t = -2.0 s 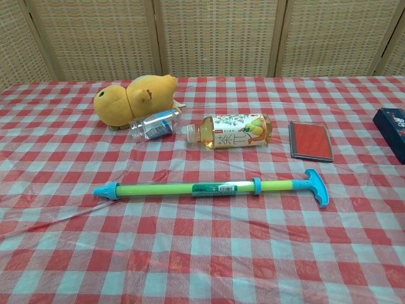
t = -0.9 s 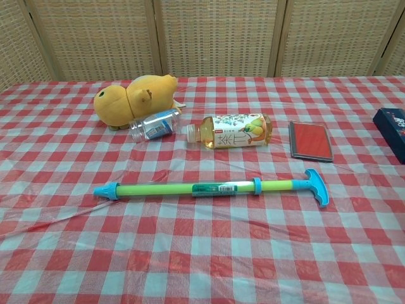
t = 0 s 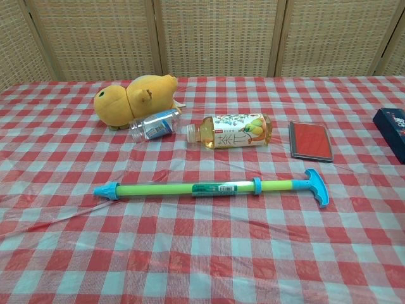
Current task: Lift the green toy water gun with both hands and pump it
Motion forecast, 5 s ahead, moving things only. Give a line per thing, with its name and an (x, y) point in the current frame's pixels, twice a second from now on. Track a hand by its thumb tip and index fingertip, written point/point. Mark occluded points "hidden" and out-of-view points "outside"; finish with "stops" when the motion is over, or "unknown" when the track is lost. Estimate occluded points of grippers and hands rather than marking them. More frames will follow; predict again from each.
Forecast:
green toy water gun: (212, 189) (212, 189) (212, 189) (212, 189) (212, 189) (213, 191) (216, 203) (203, 155) (185, 90) (176, 79) (174, 85)
left robot hand: outside outside outside outside outside outside outside (3, 145)/(13, 86) (42, 130)/(72, 67) (79, 87)/(105, 41) (95, 74)/(118, 36)
right robot hand: outside (371, 189)/(341, 134) (297, 199)/(280, 164) (286, 188)/(276, 165) (297, 191)/(290, 173) (305, 194)/(301, 181) (313, 194)/(311, 179) (298, 153)/(304, 141) (290, 101)/(299, 87) (280, 95)/(289, 81) (277, 98)/(286, 84)

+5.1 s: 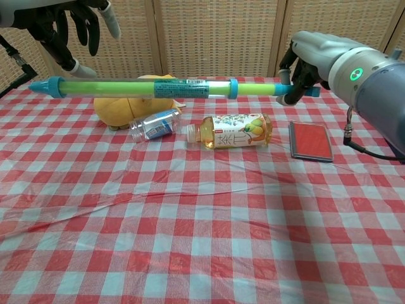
green toy water gun: (175, 89) (176, 90) (177, 92) (179, 95) (179, 99) (177, 99) (171, 97) (167, 94) (171, 91) (186, 92) (217, 132)
left robot hand: (96, 75)/(118, 38) (87, 82)/(114, 36) (77, 89)/(109, 22) (77, 102)/(113, 46) (79, 111)/(105, 75) (75, 113)/(97, 83) (55, 115)/(78, 86) (26, 118)/(51, 89) (4, 122)/(29, 94) (0, 124)/(42, 84) (4, 119)/(46, 58)
right robot hand: (277, 99)/(286, 85) (277, 100)/(285, 86) (278, 103)/(286, 89) (278, 105)/(287, 92) (278, 107)/(287, 94) (280, 106)/(288, 93) (290, 100)/(298, 87) (311, 93)/(319, 81) (338, 86)/(345, 74) (353, 91)/(361, 75) (367, 104)/(367, 65)

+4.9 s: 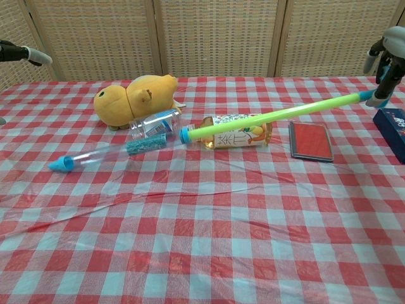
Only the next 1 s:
green toy water gun: (218, 129) (212, 148) (212, 148)
left robot hand: (5, 122)/(51, 62) (0, 108)/(24, 40) outside
right robot hand: (366, 104)/(366, 72) (371, 105)/(371, 38) (399, 147)/(381, 51)

